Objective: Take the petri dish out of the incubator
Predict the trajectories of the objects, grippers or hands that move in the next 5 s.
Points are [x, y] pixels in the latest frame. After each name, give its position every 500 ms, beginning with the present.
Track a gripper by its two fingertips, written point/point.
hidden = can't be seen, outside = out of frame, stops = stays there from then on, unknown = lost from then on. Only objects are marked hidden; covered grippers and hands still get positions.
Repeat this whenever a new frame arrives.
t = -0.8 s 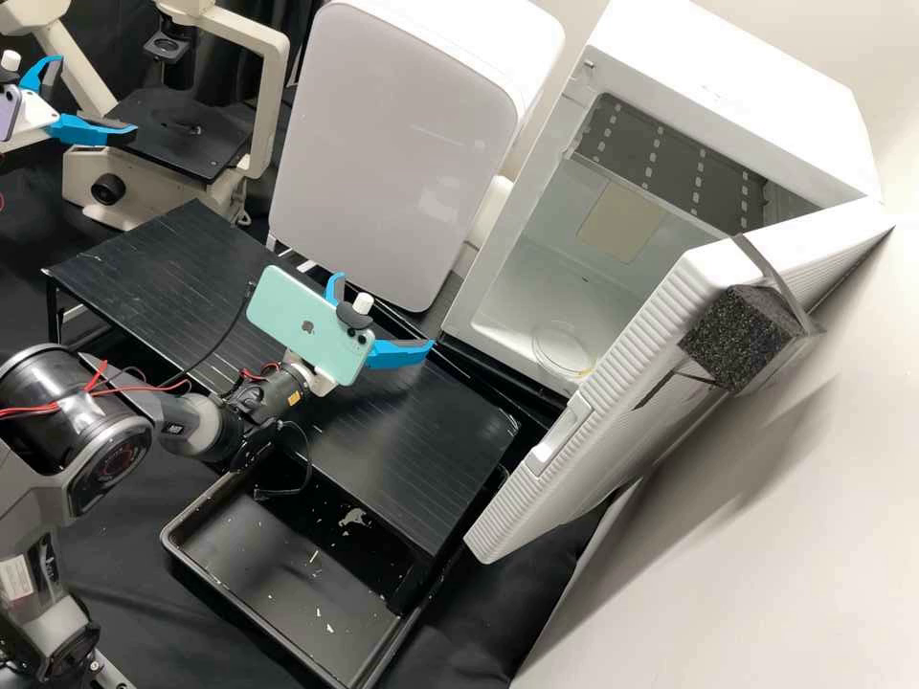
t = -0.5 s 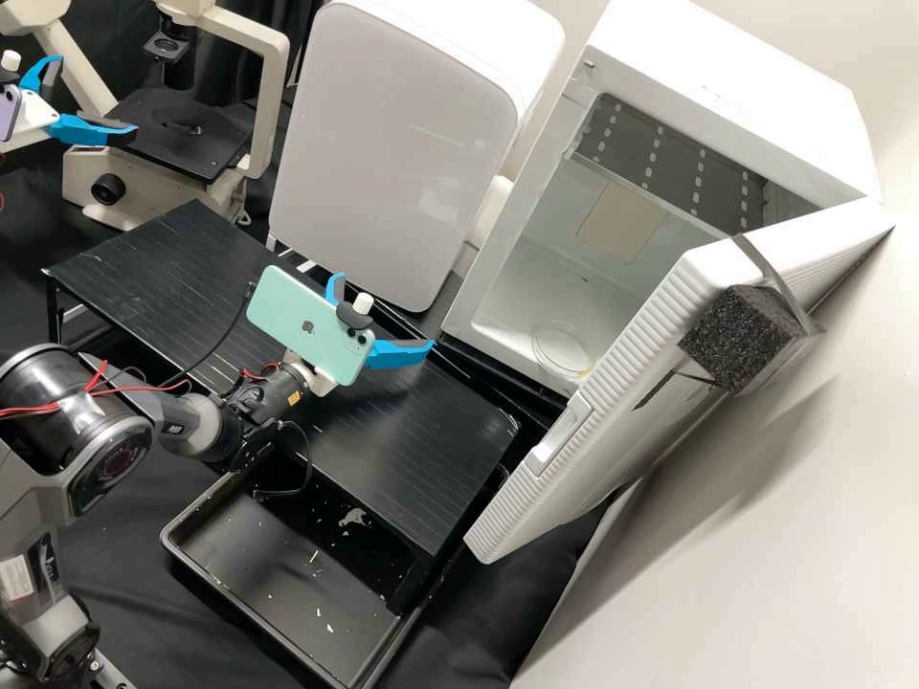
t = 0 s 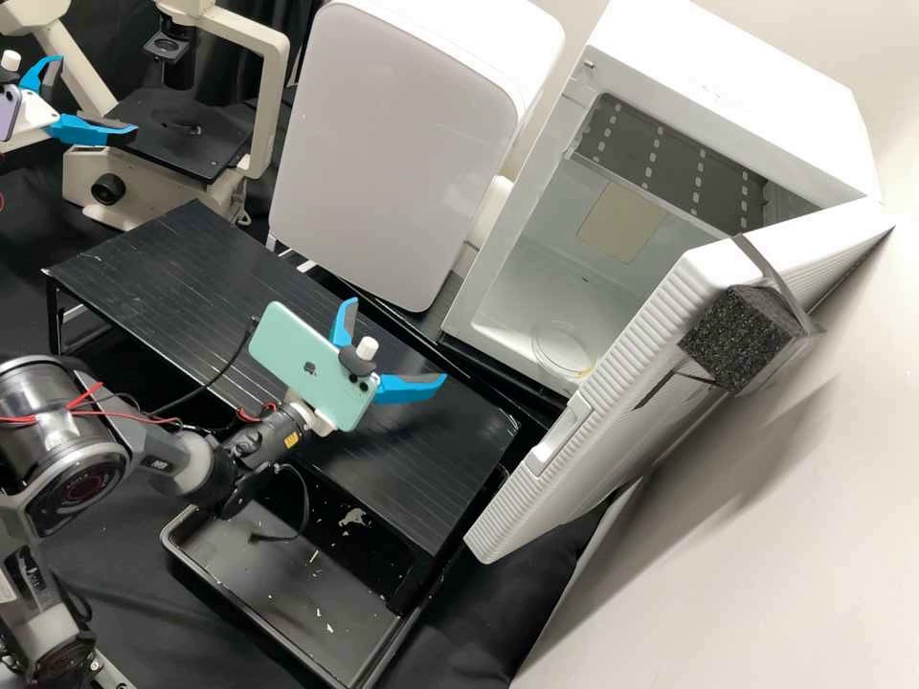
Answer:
clear petri dish: [563, 349] [563, 349] [563, 349] [563, 349] [563, 349] [563, 349] [563, 349] [563, 349] [563, 348] [561, 355] [549, 376]
robot's right gripper: [445, 386]/[354, 303] [532, 451]/[452, 348] [574, 418]/[495, 327] [598, 416]/[521, 325] [605, 406]/[524, 320] [601, 387]/[544, 329] [599, 386]/[542, 328] [599, 384]/[542, 327] [599, 382]/[542, 325] [596, 392]/[540, 334] [588, 421]/[532, 354]

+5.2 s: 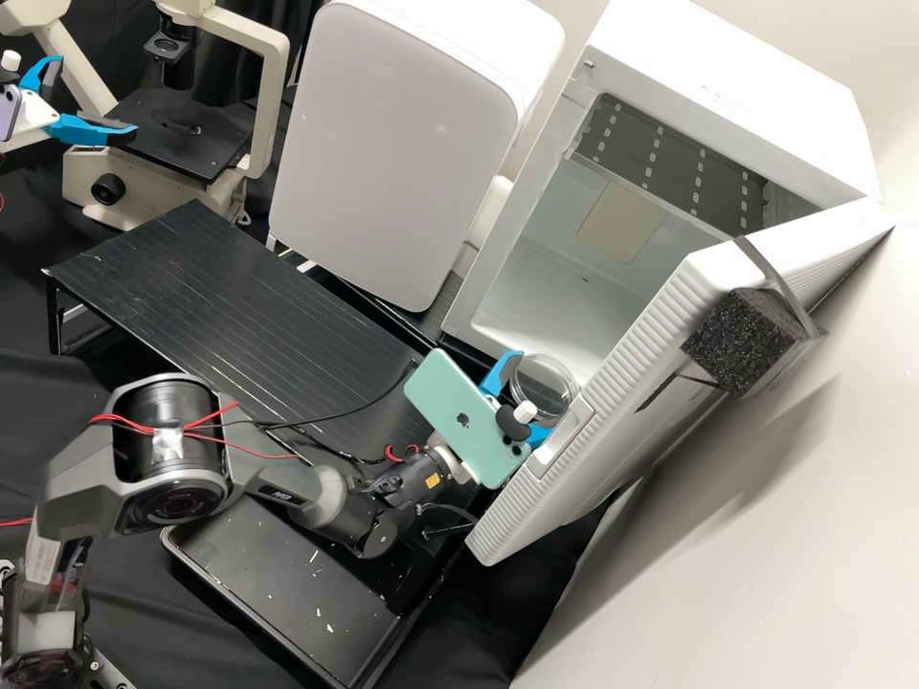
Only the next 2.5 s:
clear petri dish: [543, 386] [419, 339] [317, 347] [310, 350] [302, 352] [297, 353]
robot's right gripper: [576, 423]/[518, 354] [456, 373]/[388, 313] [361, 370]/[283, 325] [340, 370]/[260, 332] [355, 383]/[238, 329] [365, 379]/[246, 307]

